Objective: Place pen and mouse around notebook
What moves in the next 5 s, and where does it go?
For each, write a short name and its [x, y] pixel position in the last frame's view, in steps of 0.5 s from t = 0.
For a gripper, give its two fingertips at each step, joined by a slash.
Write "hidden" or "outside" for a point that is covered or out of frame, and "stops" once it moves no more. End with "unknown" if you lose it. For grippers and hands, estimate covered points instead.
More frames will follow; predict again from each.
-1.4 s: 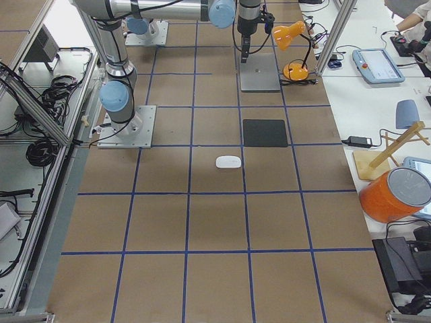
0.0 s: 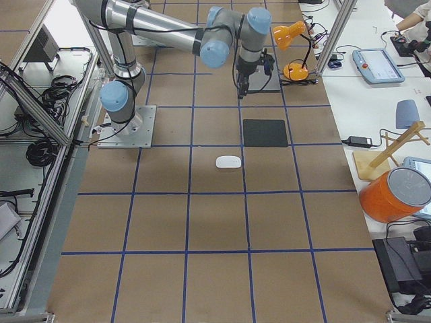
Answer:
white computer mouse: [228, 162] [228, 162] [228, 162] [228, 162] [229, 161] [230, 159] [243, 142] [252, 134] [261, 125] stops
pink pen: hidden [220, 11] [220, 11] [220, 11] [220, 11] [220, 11] [221, 11] [224, 7] [227, 4] [233, 18] [232, 33]
right gripper: [240, 99]/[241, 94] [235, 149]/[236, 142] [232, 162]/[232, 153] [228, 168]/[229, 159] [228, 170]/[228, 160] [230, 168]/[230, 158] [243, 151]/[243, 141] [253, 141]/[253, 133] [263, 132]/[262, 124] [261, 134]/[261, 124] [254, 110]/[253, 103]
left gripper: outside outside outside [222, 9]/[222, 5] [222, 11]/[222, 7] [223, 13]/[223, 10] [224, 12]/[223, 9] [226, 9]/[226, 6] [229, 5]/[228, 3] [235, 18]/[232, 17] [234, 32]/[231, 31]

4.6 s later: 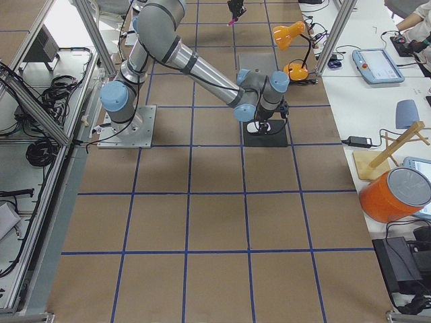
pink pen: [234, 20] [231, 35] [229, 50] [228, 59] [227, 66] [222, 70] [214, 72] stops
right gripper: [261, 134]/[261, 124] [252, 107]/[252, 99] [244, 79]/[244, 74] [241, 67]/[241, 63] [240, 61]/[240, 57] stops
left gripper: [236, 20]/[233, 19] [234, 34]/[230, 33] [232, 47]/[228, 47] [231, 56]/[226, 56] [230, 62]/[225, 62] [232, 65]/[223, 65] [236, 65]/[220, 63] outside outside outside outside

